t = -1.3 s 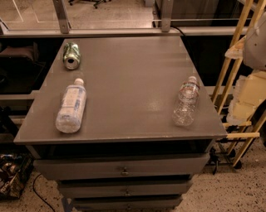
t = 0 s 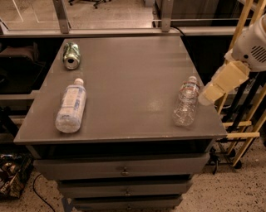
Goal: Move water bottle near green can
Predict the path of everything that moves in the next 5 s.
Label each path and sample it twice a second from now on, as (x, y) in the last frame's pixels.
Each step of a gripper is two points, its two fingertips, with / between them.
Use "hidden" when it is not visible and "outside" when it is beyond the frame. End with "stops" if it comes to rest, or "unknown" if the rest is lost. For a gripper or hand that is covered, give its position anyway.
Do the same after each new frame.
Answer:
clear plastic water bottle: (187, 102) (188, 102) (187, 102) (187, 102) (189, 102) (189, 102) (190, 91) (187, 84) (179, 81) (166, 79) (144, 72)
robot gripper with yellow fingers: (202, 101)/(225, 58) (188, 94)/(216, 63) (178, 91)/(208, 68) (173, 96)/(203, 77) (170, 101)/(201, 88) (174, 98)/(197, 90) (175, 88)/(191, 81) (171, 81)/(187, 75) (164, 79)/(180, 73) (152, 77)/(168, 71) (131, 71)/(147, 65)

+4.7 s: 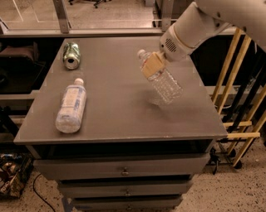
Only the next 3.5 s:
clear plastic water bottle: (160, 77) (137, 70) (117, 61) (107, 60) (97, 58) (94, 60) (91, 63) (90, 65)
robot gripper with yellow fingers: (145, 75)/(161, 69) (125, 68)/(140, 62) (104, 59)/(120, 53) (95, 56)/(112, 52) (86, 53)/(104, 51) (83, 54)/(102, 54) (75, 52)/(104, 56) (68, 49)/(107, 58)

